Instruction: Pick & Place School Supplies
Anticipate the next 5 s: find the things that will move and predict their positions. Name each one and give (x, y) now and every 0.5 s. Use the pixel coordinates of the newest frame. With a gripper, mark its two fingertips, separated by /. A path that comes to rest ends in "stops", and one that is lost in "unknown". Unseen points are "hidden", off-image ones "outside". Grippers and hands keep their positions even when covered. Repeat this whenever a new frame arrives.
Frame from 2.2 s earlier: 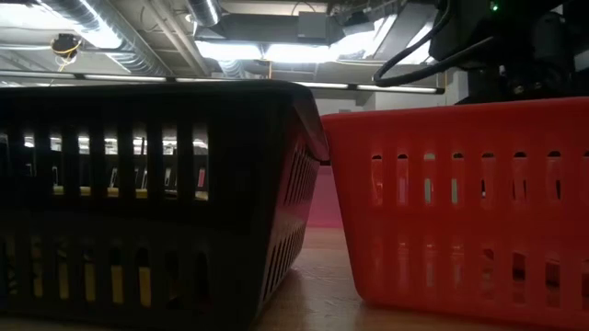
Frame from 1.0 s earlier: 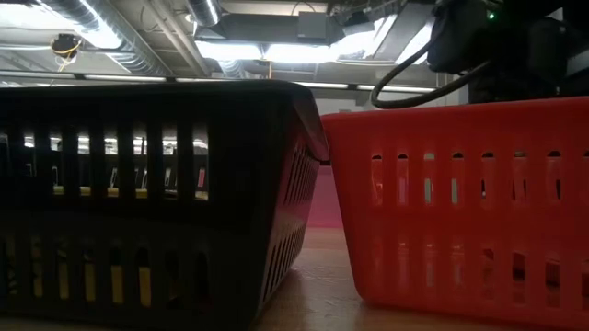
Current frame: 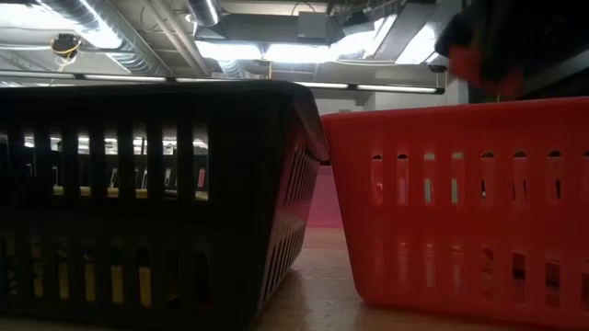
small red school supply: (484, 74) (547, 91) hidden hidden hidden hidden hidden hidden hidden hidden hidden
left gripper: outside outside outside outside outside (200, 12)/(194, 14) (199, 38)/(194, 40) (202, 49)/(197, 52) (207, 41)/(203, 45) stops
right gripper: (480, 78)/(497, 81) (534, 99)/(566, 97) (525, 198)/(561, 198) (515, 161)/(557, 170) (436, 99)/(456, 103) (393, 115)/(412, 116) (381, 167)/(406, 167) (377, 188)/(403, 188) (378, 194)/(403, 194) (379, 201)/(404, 201) (381, 208)/(405, 208)

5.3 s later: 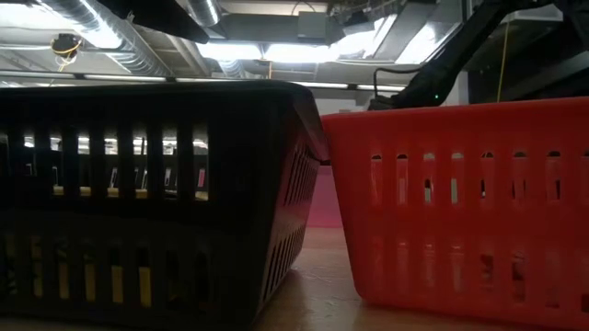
left gripper: (209, 40)/(204, 43) (210, 39)/(205, 43) (211, 36)/(206, 40) (215, 30)/(209, 35) (216, 26)/(210, 31) (209, 17)/(203, 22) outside outside outside outside outside
right gripper: (382, 211)/(405, 211) (384, 214)/(404, 214) (386, 217)/(402, 217) (388, 218)/(400, 218) (397, 199)/(409, 199) (474, 147)/(490, 147) (538, 188)/(560, 188) (530, 211)/(564, 211) (507, 204)/(547, 204) (458, 164)/(495, 164) (440, 191)/(471, 191)

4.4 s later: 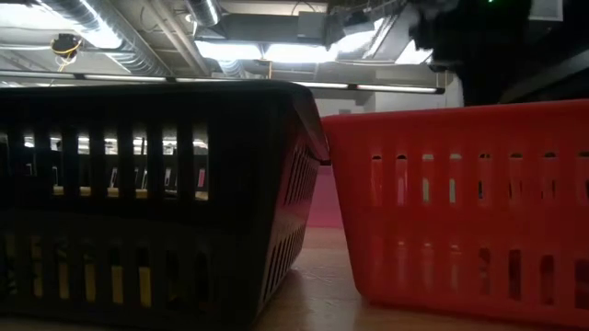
small blue school supply: hidden hidden hidden hidden (426, 190) (357, 97) hidden hidden hidden hidden hidden
left gripper: outside outside outside outside outside (202, 9)/(197, 14) (198, 16)/(193, 22) (176, 65)/(163, 69) (152, 121)/(130, 122) (141, 174)/(116, 174) (172, 195)/(155, 195)
right gripper: (469, 156)/(506, 156) (440, 189)/(472, 189) (438, 210)/(463, 210) (436, 211)/(455, 211) (433, 181)/(449, 181) (371, 114)/(385, 117) (351, 166)/(373, 166) (364, 122)/(383, 124) (381, 62)/(396, 66) (394, 17)/(405, 23) outside

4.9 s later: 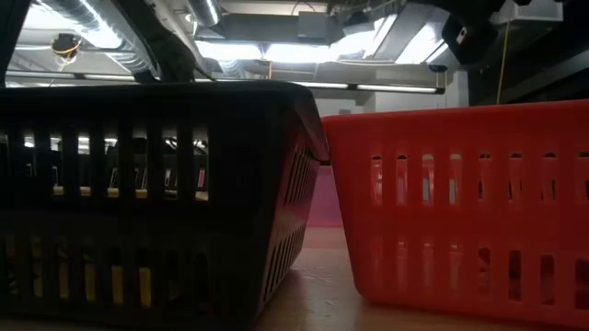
left gripper: (161, 211)/(143, 211) (201, 152)/(188, 152) (265, 154)/(250, 154) (293, 188)/(269, 188) (269, 141)/(244, 142) (204, 133)/(177, 135) (138, 124)/(110, 129) (92, 133)/(64, 138) (94, 135)/(66, 140) stops

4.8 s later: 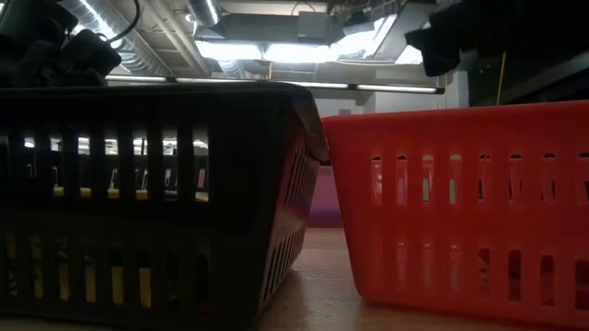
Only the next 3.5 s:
right gripper: (405, 36)/(429, 74) (438, 78)/(466, 101) (472, 120)/(503, 128) (474, 138)/(506, 143) stops

